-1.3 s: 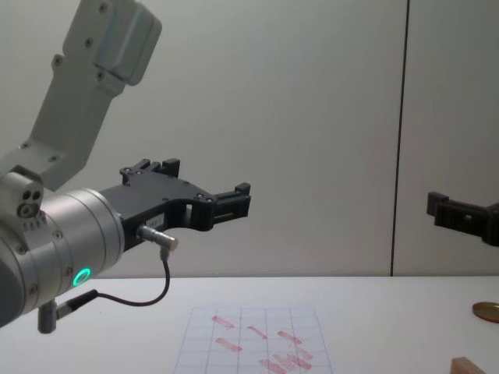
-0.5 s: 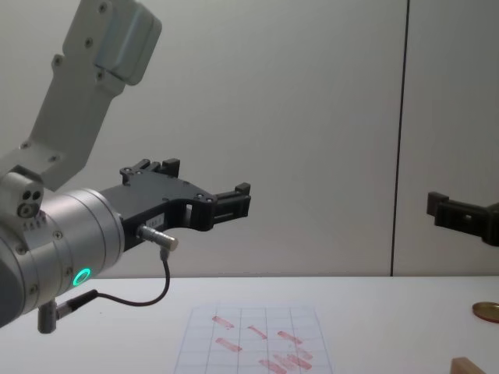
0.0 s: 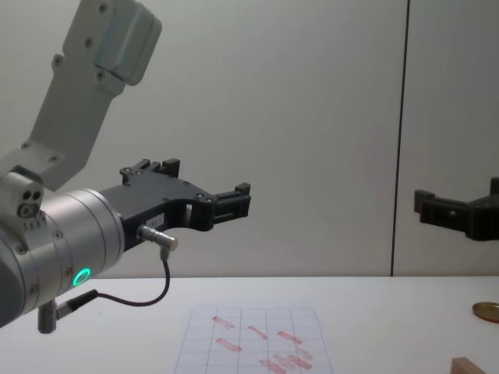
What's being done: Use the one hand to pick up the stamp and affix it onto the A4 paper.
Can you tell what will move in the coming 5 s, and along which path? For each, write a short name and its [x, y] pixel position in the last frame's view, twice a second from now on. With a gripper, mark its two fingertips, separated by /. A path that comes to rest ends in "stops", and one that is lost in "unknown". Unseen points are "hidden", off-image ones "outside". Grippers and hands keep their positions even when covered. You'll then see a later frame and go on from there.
robot's right gripper: [415, 201]/[488, 187] [412, 231]/[484, 217] [437, 262]/outside [457, 298]/outside [458, 329]/outside [454, 356]/outside [458, 370]/outside outside/[485, 371] [465, 372]/[481, 370] outside outside

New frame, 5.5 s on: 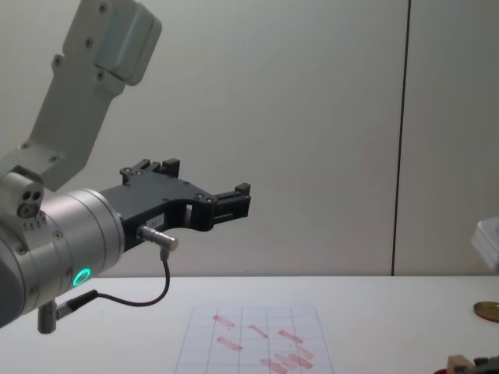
wooden stamp: [465, 372] [433, 309] [393, 270] [354, 276] [336, 298] [323, 322] [317, 340] [313, 353] [312, 353] [311, 346] [310, 303]
robot's right gripper: outside/[475, 371] [443, 301]/[457, 295] [386, 260]/[400, 255] [346, 272]/[359, 266] [328, 294]/[340, 288] [314, 323]/[327, 317] [309, 344]/[321, 337] [306, 353]/[318, 346] [306, 367]/[318, 360] [306, 366]/[318, 359] [297, 312]/[309, 307]

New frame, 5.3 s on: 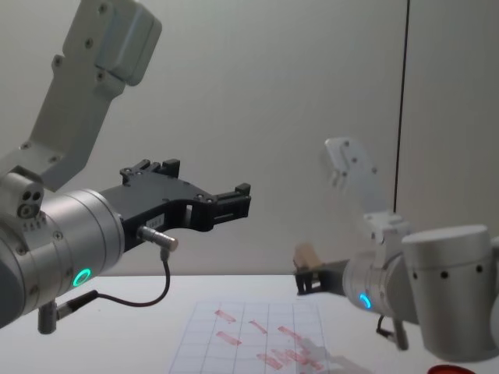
wooden stamp: [309, 266] [345, 250] [406, 274] [457, 299] [465, 328] [470, 352] [461, 351] [459, 367] stops
robot's right gripper: [299, 274]/[312, 270] [337, 258]/[350, 256] [397, 275]/[412, 274] [453, 316]/[469, 315] [468, 359]/[484, 358] [462, 367]/[479, 367] [452, 364]/[469, 364] [437, 366]/[475, 366] [419, 339]/[484, 339] [415, 273]/[481, 272] [419, 223]/[485, 217]

